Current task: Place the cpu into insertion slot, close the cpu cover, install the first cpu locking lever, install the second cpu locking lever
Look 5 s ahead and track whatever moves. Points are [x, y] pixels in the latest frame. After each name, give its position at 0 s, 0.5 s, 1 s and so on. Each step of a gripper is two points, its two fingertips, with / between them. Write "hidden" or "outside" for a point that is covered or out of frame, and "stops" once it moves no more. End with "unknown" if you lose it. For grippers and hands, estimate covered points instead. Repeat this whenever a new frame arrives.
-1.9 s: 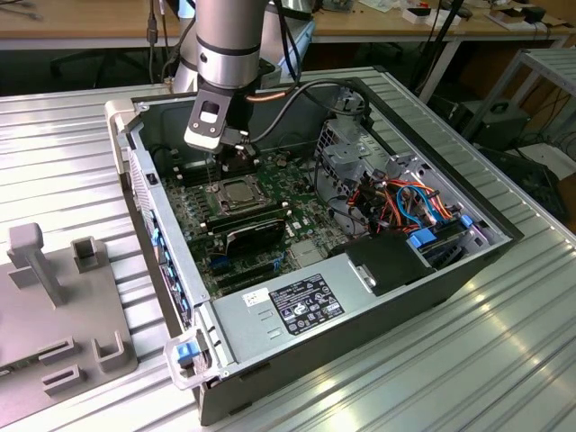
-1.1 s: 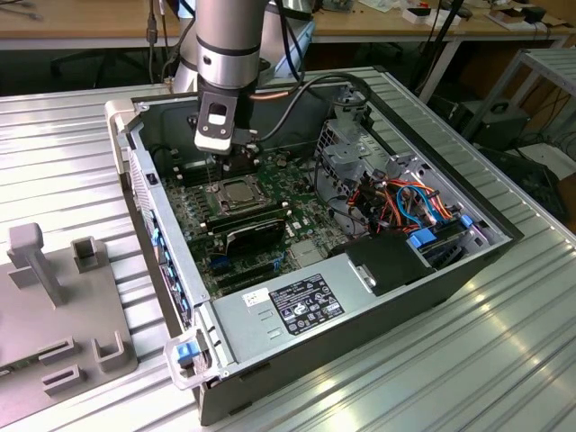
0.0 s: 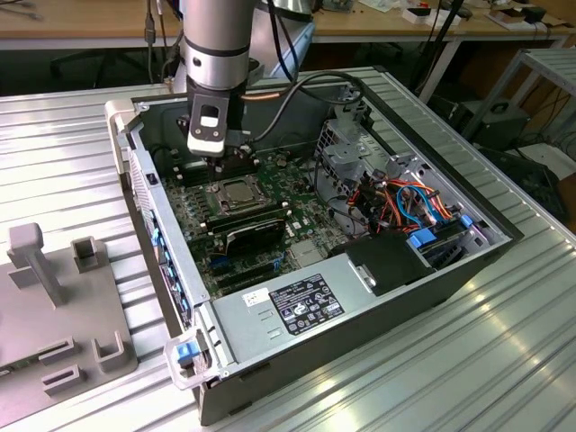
gripper: [217, 176]/[217, 176] [209, 178]/[208, 178] [208, 179]/[208, 178] [203, 179]/[203, 179] [202, 177]/[202, 177] [201, 174]/[200, 174] [199, 172]/[199, 172] [199, 171]/[199, 171] [197, 166]/[197, 166] stops

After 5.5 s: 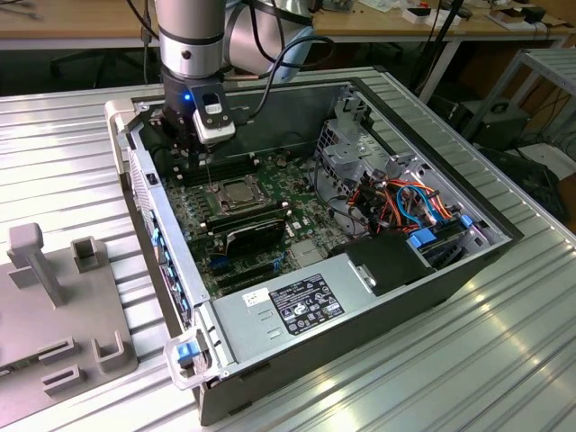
gripper: [196, 165]/[196, 165] [198, 163]/[197, 163] [205, 161]/[204, 161] [211, 160]/[211, 160] [212, 161]/[212, 161] [215, 160]/[214, 160] [217, 160]/[217, 160] stops

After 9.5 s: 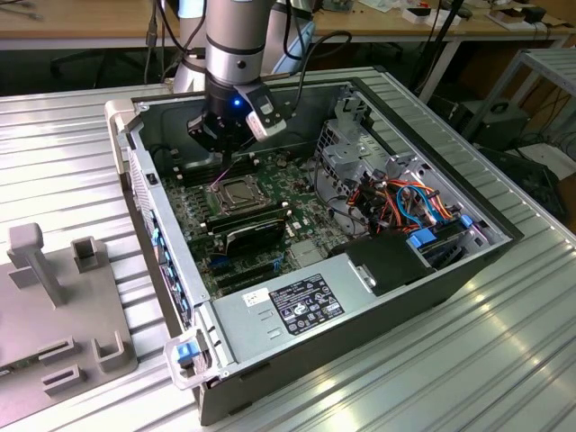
gripper: [227, 164]/[226, 164] [228, 166]/[227, 166] [229, 166]/[228, 166] [232, 165]/[232, 165] [235, 165]/[235, 165] [238, 165]/[237, 166] [239, 166]/[238, 166] stops

